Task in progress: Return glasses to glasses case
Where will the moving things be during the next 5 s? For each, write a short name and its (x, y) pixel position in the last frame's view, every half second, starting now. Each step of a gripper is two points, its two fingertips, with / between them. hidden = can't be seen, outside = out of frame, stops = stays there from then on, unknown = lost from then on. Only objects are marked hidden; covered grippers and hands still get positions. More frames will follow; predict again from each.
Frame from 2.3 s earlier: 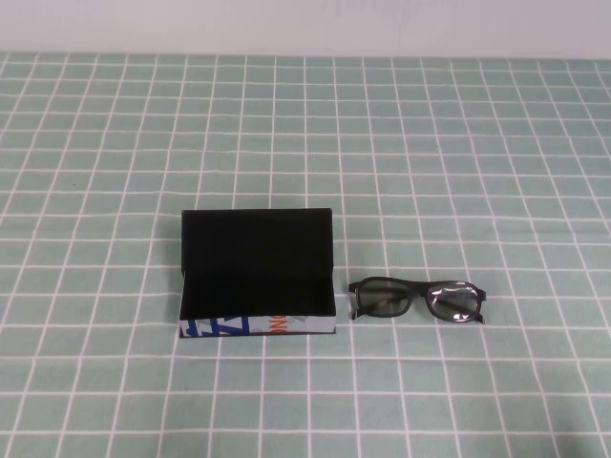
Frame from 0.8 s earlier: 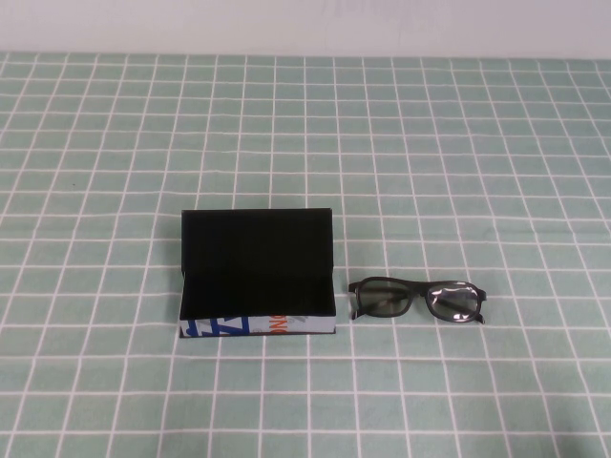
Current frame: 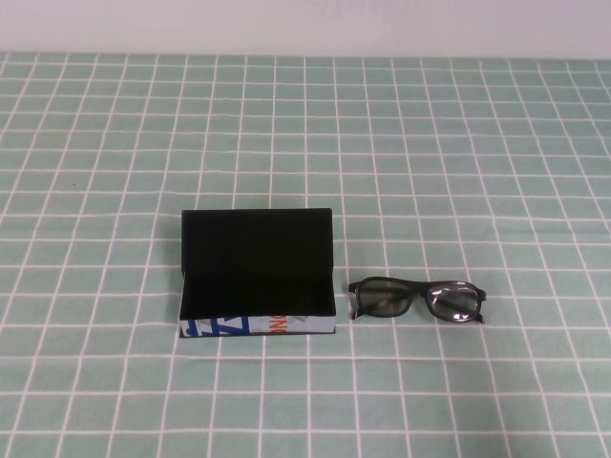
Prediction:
black-framed glasses: (417, 300) (417, 300) (417, 300) (417, 300) (417, 300) (417, 300) (417, 300) (417, 300) (417, 300) (418, 298) (421, 286)
robot's left gripper: outside outside outside outside outside outside (48, 238)/(48, 238) (110, 225)/(110, 225) (91, 238)/(91, 238) (110, 246)/(110, 246) (111, 246)/(111, 246)
robot's right gripper: outside outside outside outside outside (513, 239)/(513, 238) (433, 261)/(433, 260) (423, 280)/(425, 262) (418, 308)/(419, 287) (418, 307)/(418, 285) (419, 305)/(420, 301)

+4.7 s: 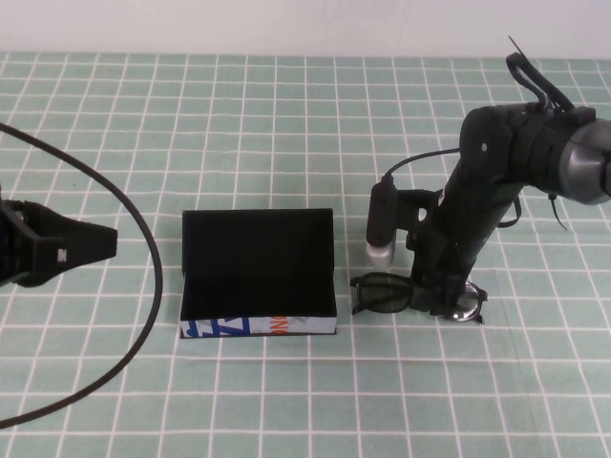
black-framed glasses: (418, 297) (423, 279) (287, 237) (254, 285) (261, 292) (262, 296) (262, 302) (261, 307) stops
black glasses case with printed side: (258, 273) (258, 273) (260, 278) (260, 278) (260, 278) (260, 278) (261, 280) (261, 282) stops
robot's left gripper: (111, 246)/(111, 246) (110, 245)/(110, 245) (110, 244)/(110, 244) (110, 244)/(110, 244) (110, 245)/(110, 245) (106, 253)/(106, 253) (150, 282)/(150, 282) (201, 329)/(201, 330) (222, 344)/(222, 344) (219, 330)/(220, 330) (220, 329)/(220, 329)
robot's right gripper: (417, 307)/(418, 288) (419, 285)/(419, 281) (291, 235)/(291, 230) (253, 284)/(253, 279) (263, 291)/(263, 287) (261, 291)/(262, 281) (244, 228)/(244, 227) (285, 150)/(285, 150) (290, 196)/(291, 196) (275, 221)/(275, 221) (259, 224)/(259, 224)

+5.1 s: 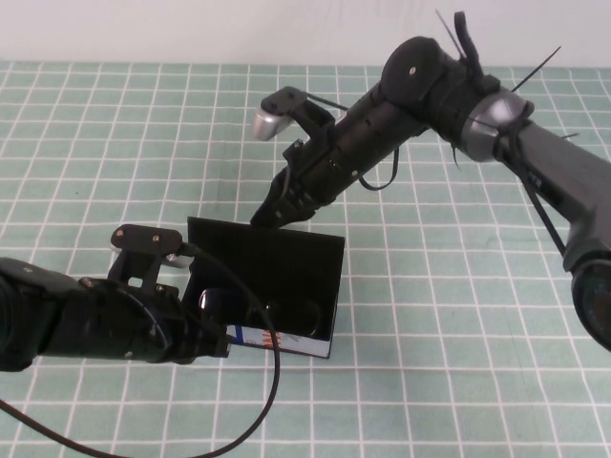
black glasses case with printed side: (262, 286) (258, 286) (254, 302) stops
robot's left gripper: (220, 329)/(220, 329) (219, 329)/(219, 329) (218, 327)/(218, 327) (220, 330)/(220, 330) (245, 299)/(245, 299) (110, 334)/(110, 334) outside outside (5, 306)/(5, 306) (0, 309)/(0, 309) outside
robot's right gripper: (258, 219)/(258, 219) (265, 244)/(266, 244) (236, 275)/(236, 275) (238, 297)/(239, 297) (254, 183)/(254, 182) (329, 91)/(329, 90) (535, 186)/(535, 185) outside outside outside outside

